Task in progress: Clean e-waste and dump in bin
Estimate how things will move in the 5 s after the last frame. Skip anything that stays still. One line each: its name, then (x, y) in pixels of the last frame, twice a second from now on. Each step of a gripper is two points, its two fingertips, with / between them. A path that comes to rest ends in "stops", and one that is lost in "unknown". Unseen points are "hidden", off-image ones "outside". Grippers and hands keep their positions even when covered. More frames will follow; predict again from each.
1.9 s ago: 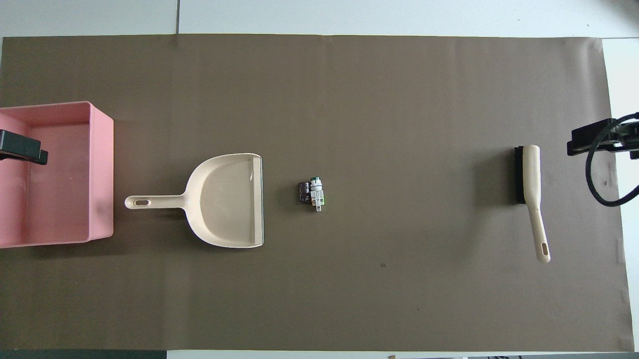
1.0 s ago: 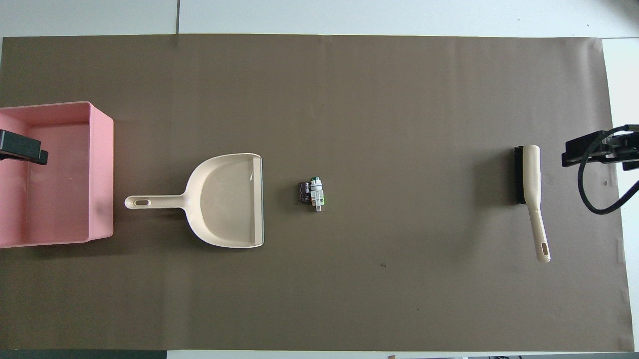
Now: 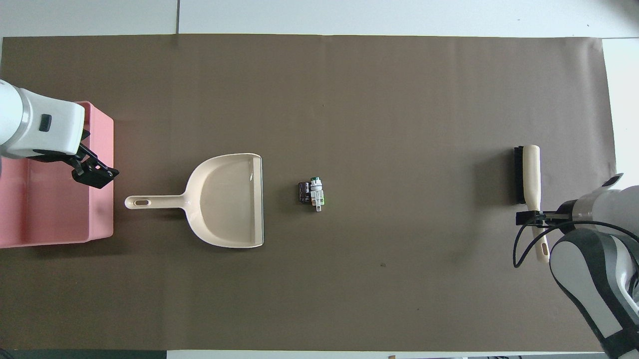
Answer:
beige dustpan: (214, 200) (214, 200) (214, 200) (214, 200) (213, 195) (218, 194) (237, 190) (247, 187) (246, 188) (237, 183) (177, 171)
beige hand brush with black bristles: (531, 195) (531, 195) (531, 195) (529, 185) (458, 183) (397, 196) (359, 206) (310, 209) (262, 217) (283, 219) (387, 203)
small black and grey electronic component: (313, 193) (313, 193) (313, 193) (313, 193) (313, 193) (313, 193) (313, 193) (291, 193) hidden (232, 189) (172, 179)
robot's left gripper: (107, 171)/(79, 136) (136, 190)/(128, 150) (161, 206)/(157, 170) (165, 211)/(161, 179) (170, 205)/(168, 192) (161, 200)/(160, 187) (195, 188)/(196, 175) (201, 188)/(202, 175) (201, 189)/(202, 177) (191, 187)/(193, 174) (123, 174)/(125, 159)
robot's right gripper: (558, 222)/(520, 219) (554, 227)/(518, 225) (537, 225)/(525, 224) (539, 216)/(528, 216) (479, 208)/(468, 210) (401, 230)/(390, 231) (369, 240)/(358, 241) (316, 241)/(306, 241) (257, 251)/(247, 251) (284, 254)/(273, 254) (402, 239)/(390, 240)

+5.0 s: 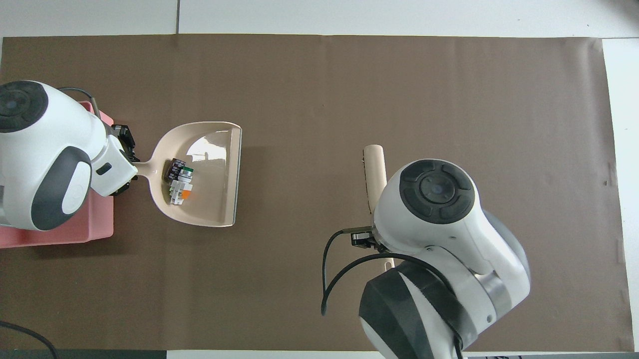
beige dustpan: (185, 173) (70, 155) (13, 160) (5, 174) (3, 171) (29, 171) (111, 181) (190, 199) (211, 204) stops
beige hand brush with black bristles: (379, 204) (495, 190) (534, 191) (535, 194) (531, 196) stops
small black and grey electronic component: (179, 181) (69, 165) (5, 170) (12, 191) (66, 212) hidden (85, 219) hidden hidden hidden (85, 219)
robot's left gripper: (130, 175)/(132, 161) (2, 160)/(3, 143) outside outside outside outside (52, 174)/(57, 158) (144, 196)/(147, 182) (161, 205)/(162, 192) (155, 218)/(150, 183) (118, 214)/(80, 194)
robot's right gripper: (393, 242)/(380, 243) (514, 223)/(502, 223) (554, 222)/(543, 223) (550, 223)/(540, 225) (545, 224)/(535, 225) (541, 226)/(531, 227) (552, 205)/(514, 212) (596, 163)/(547, 171) outside/(605, 151) outside/(594, 147) outside/(577, 149)

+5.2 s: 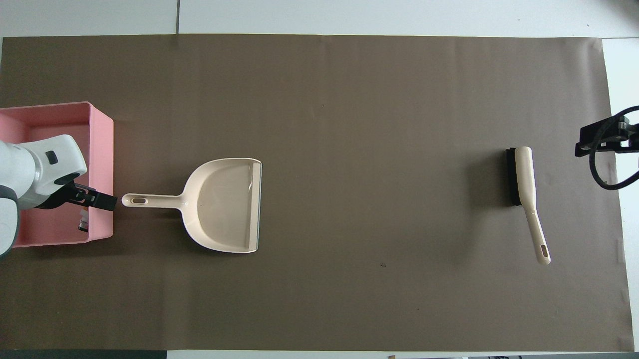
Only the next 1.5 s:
robot's left gripper: (106, 200)/(64, 189) (44, 156)/outside (49, 158)/outside (50, 158)/outside

